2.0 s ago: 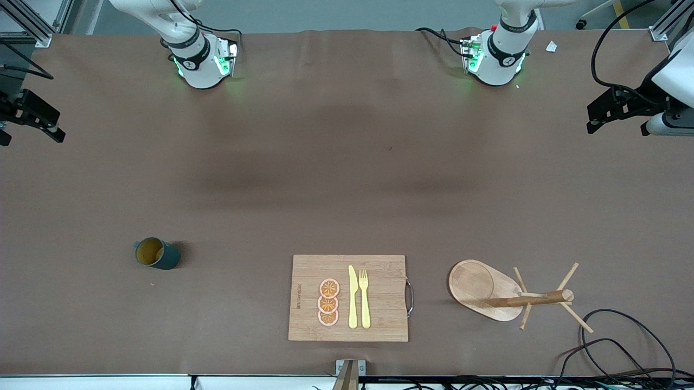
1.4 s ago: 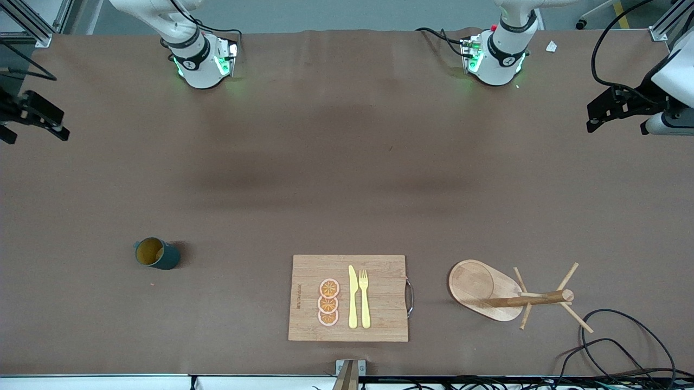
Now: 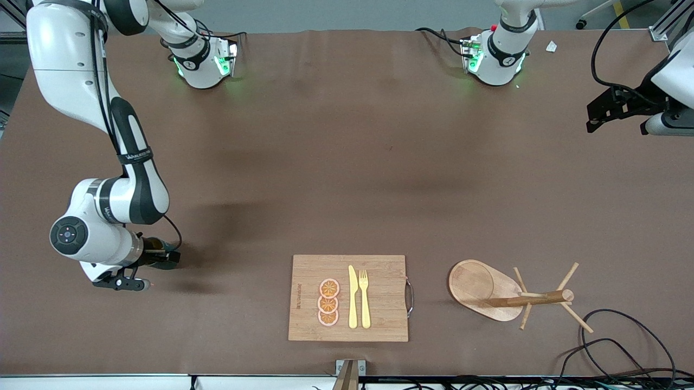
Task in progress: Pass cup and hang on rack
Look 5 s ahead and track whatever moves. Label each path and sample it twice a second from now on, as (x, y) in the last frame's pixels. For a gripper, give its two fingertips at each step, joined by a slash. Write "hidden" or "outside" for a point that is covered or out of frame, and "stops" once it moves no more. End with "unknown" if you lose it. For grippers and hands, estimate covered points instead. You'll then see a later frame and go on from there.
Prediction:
teal mug with yellow interior: (157, 253) (158, 255) (211, 248) (317, 218) (387, 200) (395, 202) stops
robot's left gripper: (590, 129)/(640, 131) (590, 129)/(640, 131) (591, 129)/(640, 131) (593, 129)/(644, 131) (593, 129)/(643, 131) (587, 130)/(636, 132) (579, 134)/(629, 135) (525, 158)/(572, 154) (463, 170)/(505, 159) (402, 172)/(436, 152) (369, 179)/(393, 158)
robot's right gripper: (146, 256)/(173, 259) (160, 258)/(164, 258) (207, 251)/(209, 251) (323, 215)/(325, 216) (392, 201)/(394, 202) (389, 202)/(403, 207) (327, 214)/(360, 222) (200, 236)/(237, 243) (96, 224)/(136, 229) (51, 176)/(92, 179) (25, 142)/(70, 144)

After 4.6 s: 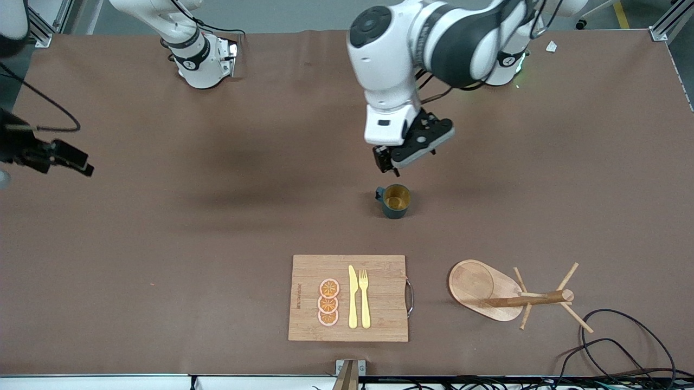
teal mug with yellow interior: (395, 202) (395, 202) (395, 202) (395, 202) (396, 206) (397, 210) (409, 213) (444, 224) (498, 247) (505, 270) (502, 283)
robot's left gripper: (398, 172)/(431, 152) (368, 180)/(390, 159) (367, 185)/(382, 166) (375, 194)/(386, 177) (381, 192)/(386, 185) (377, 199)/(381, 194) (386, 196)/(390, 190) (420, 199)/(423, 191) (500, 224)/(499, 215) (512, 260)/(509, 251) (507, 271)/(505, 262)
robot's right gripper: (49, 170)/(90, 173) (22, 141)/(68, 143) (25, 143)/(70, 146) (26, 143)/(71, 145) (38, 142)/(83, 143) stops

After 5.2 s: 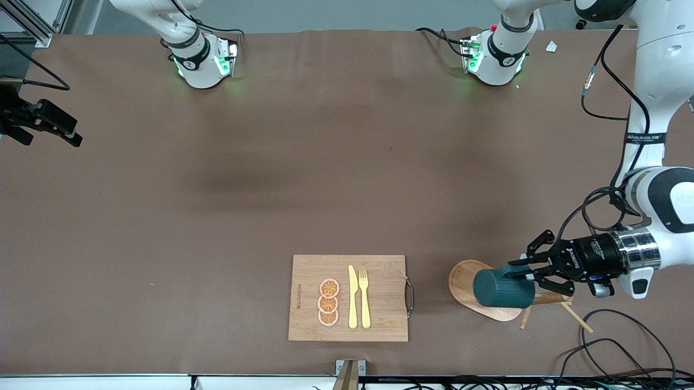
teal mug with yellow interior: (504, 287) (510, 289) (515, 291) stops
robot's left gripper: (512, 276)/(509, 267) (524, 280)/(521, 271) (524, 282)/(521, 274) (528, 283)/(525, 274) (532, 284)/(529, 275) (539, 290)/(529, 261) (525, 254)/(532, 223) (546, 202)/(584, 190) (574, 153)/(623, 149) (581, 120)/(631, 119) (569, 105)/(617, 104)

